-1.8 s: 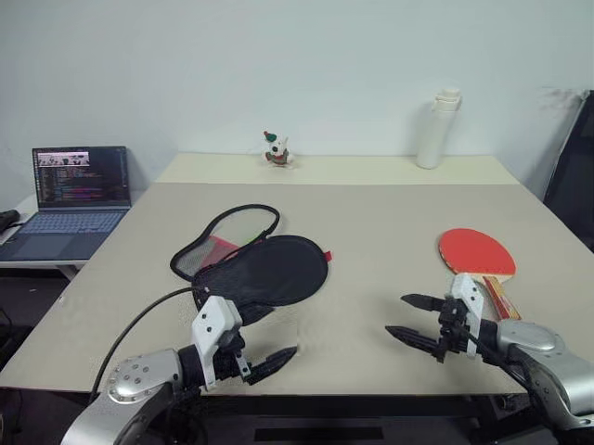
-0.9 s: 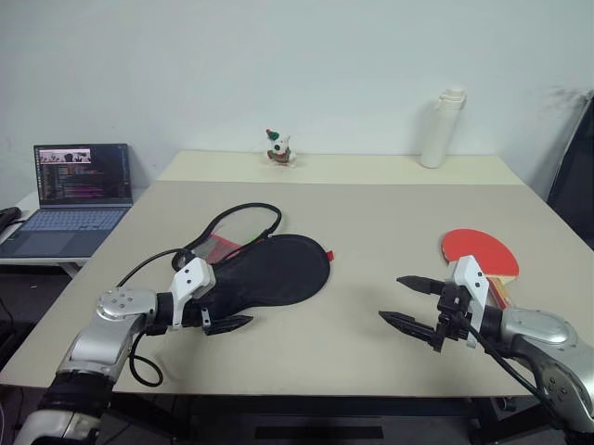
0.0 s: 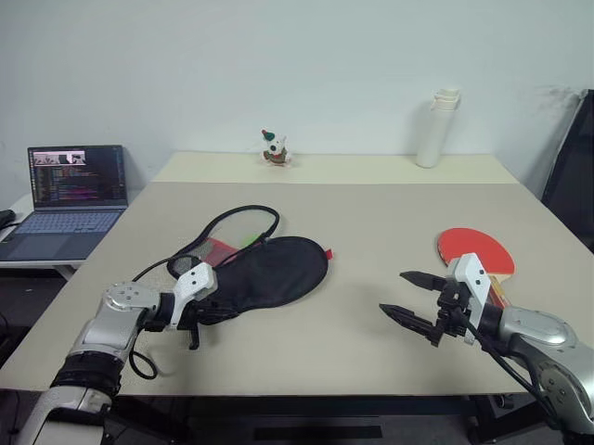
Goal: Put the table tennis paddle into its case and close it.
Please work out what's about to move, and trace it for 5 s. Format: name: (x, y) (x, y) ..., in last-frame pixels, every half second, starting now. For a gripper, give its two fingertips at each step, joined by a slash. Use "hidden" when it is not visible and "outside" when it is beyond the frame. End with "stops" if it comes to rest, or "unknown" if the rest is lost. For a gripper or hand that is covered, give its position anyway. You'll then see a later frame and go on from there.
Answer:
red and black paddle case: (249, 263) (270, 265) (291, 266) (289, 266) (288, 265) (287, 266) (292, 267) (301, 270) (318, 276) (331, 282) (331, 282)
green ring zipper pull: (252, 245) (260, 247) (268, 248) (267, 248) (265, 248) (261, 248) (260, 249) (264, 250) (274, 252) (282, 253) (282, 253)
left gripper: (236, 309)/(239, 314) (283, 299)/(287, 303) (330, 288)/(334, 292) (295, 282)/(303, 293) (257, 269)/(268, 285) (256, 267)/(267, 285) (266, 269)/(278, 288) (278, 269)/(289, 289) (289, 267)/(299, 288) (298, 266)/(308, 287) (304, 265)/(313, 287)
right gripper: (400, 274)/(379, 305) (406, 275)/(383, 304) (411, 275)/(387, 302) (382, 281)/(358, 300) (344, 287)/(320, 300) (330, 288)/(312, 298) (344, 284)/(337, 289) (359, 281)/(356, 285) (383, 282)/(380, 286) (421, 279)/(409, 283) (480, 271)/(456, 272)

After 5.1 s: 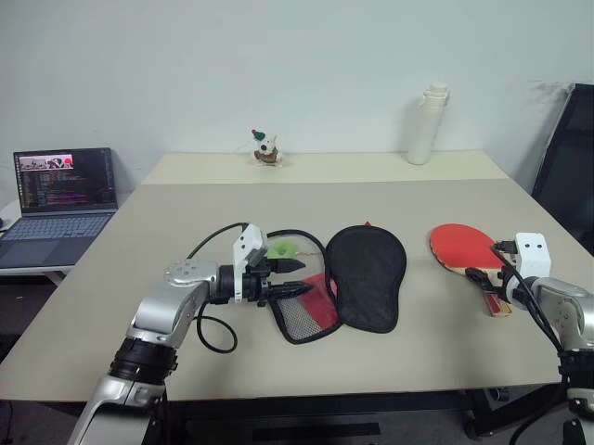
red table tennis paddle: (471, 258) (467, 256) (463, 249) (401, 234) (373, 247) (369, 258) (367, 261) (367, 263) (371, 263) (378, 263) (368, 263)
red and black paddle case: (331, 282) (329, 282) (327, 282) (327, 282) (328, 282) (328, 282) (328, 282) (329, 281) (331, 280) (363, 268) (368, 275)
left gripper: (305, 265)/(314, 286) (322, 246)/(330, 270) (305, 253)/(313, 276) (290, 257)/(299, 278) (288, 258)/(298, 279) (289, 258)/(298, 280) (283, 262)/(292, 282) (271, 271)/(279, 287) (274, 278)/(279, 285) (330, 246)/(332, 250) (368, 234)/(369, 237)
right gripper: (490, 270)/(466, 271) (484, 275)/(462, 277) (474, 272)/(461, 273) (411, 264)/(402, 264) (382, 275)/(374, 275) (377, 283)/(368, 284) (379, 268)/(356, 274) (389, 242)/(358, 257) (395, 241)/(367, 264) (428, 249)/(402, 274) (476, 251)/(445, 271)

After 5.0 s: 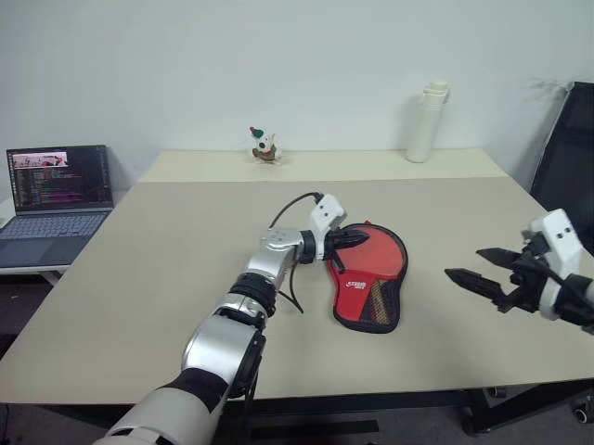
red table tennis paddle: (368, 263) (372, 263) (366, 262) (362, 262) (361, 261) (362, 262) (364, 262) (360, 262) (358, 261) (329, 274) (321, 301)
red and black paddle case: (368, 275) (370, 275) (364, 274) (361, 274) (361, 274) (362, 275) (364, 275) (360, 275) (358, 273) (329, 287) (323, 317)
green ring zipper pull: hidden (288, 255) (283, 256) (281, 256) (279, 256) (280, 256) (282, 256) (279, 256) (281, 254) (273, 255) (271, 262)
left gripper: (368, 234)/(369, 237) (307, 236)/(309, 240) (307, 241)/(309, 245) (309, 242)/(311, 245) (310, 242)/(312, 246) (316, 244)/(318, 248) (317, 241)/(319, 244) (316, 242)/(317, 246) (292, 270)/(294, 273) (285, 300)/(287, 304) (283, 316)/(285, 320)
right gripper: (476, 251)/(445, 271) (427, 272)/(400, 279) (417, 279)/(389, 283) (408, 279)/(380, 284) (405, 278)/(375, 284) (425, 267)/(398, 274) (400, 282)/(373, 286) (382, 282)/(369, 286) (368, 285)/(365, 287) (339, 299)/(336, 302) (336, 326)/(333, 330)

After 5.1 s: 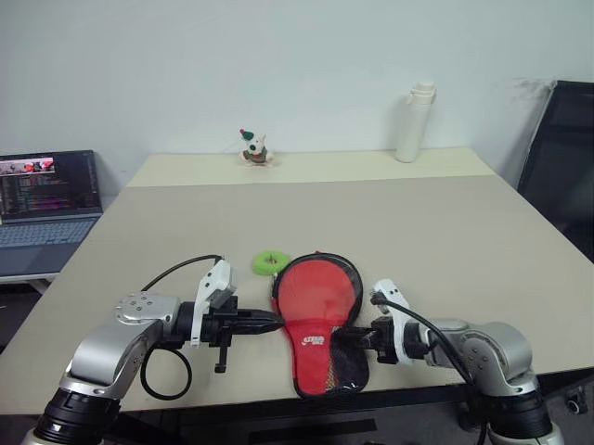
green ring zipper pull: (271, 263) (272, 263) (278, 262) (278, 262) (278, 263) (281, 263) (284, 261) (287, 245) (304, 229) (350, 242) (395, 256)
left gripper: (283, 319)/(285, 323) (283, 320)/(285, 323) (276, 302)/(281, 308) (252, 255)/(275, 270) (259, 256)/(280, 269) (271, 262)/(279, 269) (277, 263)/(279, 266) (281, 246)/(283, 249) (299, 228)/(302, 231) (346, 239)/(349, 242) (394, 250)/(396, 254)
right gripper: (335, 332)/(332, 336) (346, 328)/(337, 334) (377, 310)/(350, 326) (371, 295)/(347, 312) (362, 285)/(337, 303) (344, 274)/(319, 294) (319, 295)/(294, 314) (320, 298)/(295, 316) (319, 302)/(295, 321) (318, 307)/(295, 326) (316, 311)/(294, 331)

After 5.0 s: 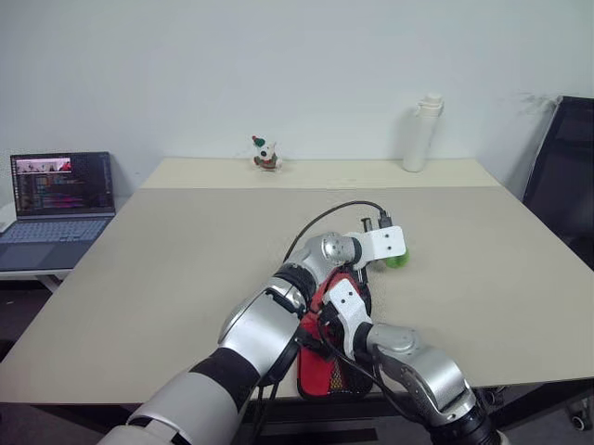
green ring zipper pull: (395, 256) (382, 274) (368, 269) (368, 267) (368, 267) (368, 267) (369, 268) (382, 277) (402, 304) (409, 354) (415, 417)
left gripper: (394, 250)/(396, 254) (388, 264)/(397, 281) (356, 229)/(373, 243) (314, 231)/(322, 238) (336, 270)/(349, 297) (335, 273)/(348, 301) (336, 273)/(349, 300) (346, 275)/(359, 303) (350, 275)/(364, 302) (354, 274)/(370, 301) (355, 274)/(371, 300)
right gripper: (316, 311)/(294, 331) (314, 311)/(291, 331) (312, 304)/(288, 323) (351, 279)/(323, 296) (392, 254)/(366, 266) (385, 255)/(363, 260) (378, 263)/(366, 270) (386, 273)/(383, 278) (406, 298)/(403, 302) (408, 346)/(403, 351) (407, 413)/(403, 417)

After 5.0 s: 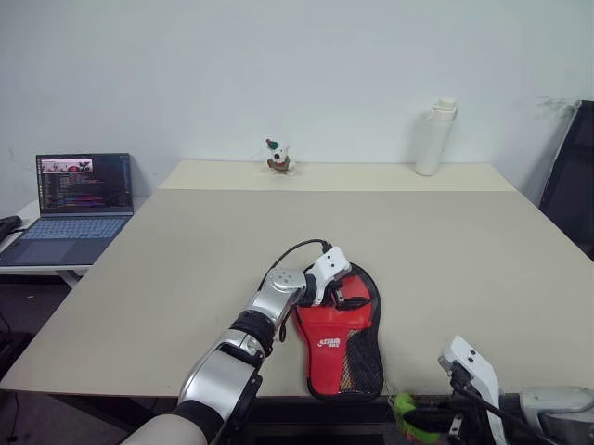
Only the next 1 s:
green ring zipper pull: (415, 417) (398, 421) (365, 414)
left gripper: (355, 274)/(371, 300) (355, 274)/(371, 300) (322, 262)/(336, 289)
right gripper: (407, 413)/(403, 417) (407, 412)/(398, 423) (401, 297)/(389, 309)

